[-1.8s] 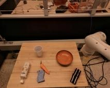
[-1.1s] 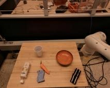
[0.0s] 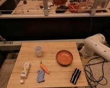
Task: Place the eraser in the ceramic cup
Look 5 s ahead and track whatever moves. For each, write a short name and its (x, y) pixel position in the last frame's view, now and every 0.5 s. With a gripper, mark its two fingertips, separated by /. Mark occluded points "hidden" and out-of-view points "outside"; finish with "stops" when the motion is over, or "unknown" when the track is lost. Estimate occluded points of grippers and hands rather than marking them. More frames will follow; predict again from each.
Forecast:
robot's right gripper: (84, 66)/(80, 53) (83, 69)/(78, 56) (82, 73)/(76, 60) (81, 74)/(74, 62) (80, 76)/(72, 63) (79, 77)/(71, 65) (78, 78)/(69, 67) (79, 78)/(68, 68) (79, 79)/(69, 70) (80, 80)/(69, 71) (80, 81)/(69, 72)

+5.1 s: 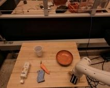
black and white striped eraser: (76, 76) (75, 76) (75, 75) (75, 75) (75, 74) (75, 73) (75, 71) (73, 68) (71, 65) (69, 63) (67, 60)
robot's right gripper: (80, 81)/(69, 72) (77, 80)/(72, 75) (75, 78)/(74, 77) (75, 76)/(74, 76) (75, 75)/(74, 75) (75, 74)/(74, 73) (74, 72)/(74, 71) (73, 69)/(73, 69) (71, 67)/(70, 66) (68, 63)/(67, 63) (66, 60)/(65, 60)

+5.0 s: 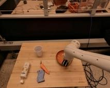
black and white striped eraser: (67, 60) (64, 57) (62, 55) (59, 52) (57, 50) (54, 48) (52, 47) (49, 46) (47, 46) (44, 45) (43, 45)
robot's right gripper: (66, 60)/(65, 60) (63, 58)/(62, 58) (60, 55)/(60, 55) (59, 53)/(58, 53) (57, 51)/(56, 50) (55, 49)/(54, 49) (52, 48)/(51, 48) (49, 47)/(49, 47) (47, 47)/(46, 46) (45, 46)/(44, 46) (44, 46)/(43, 46)

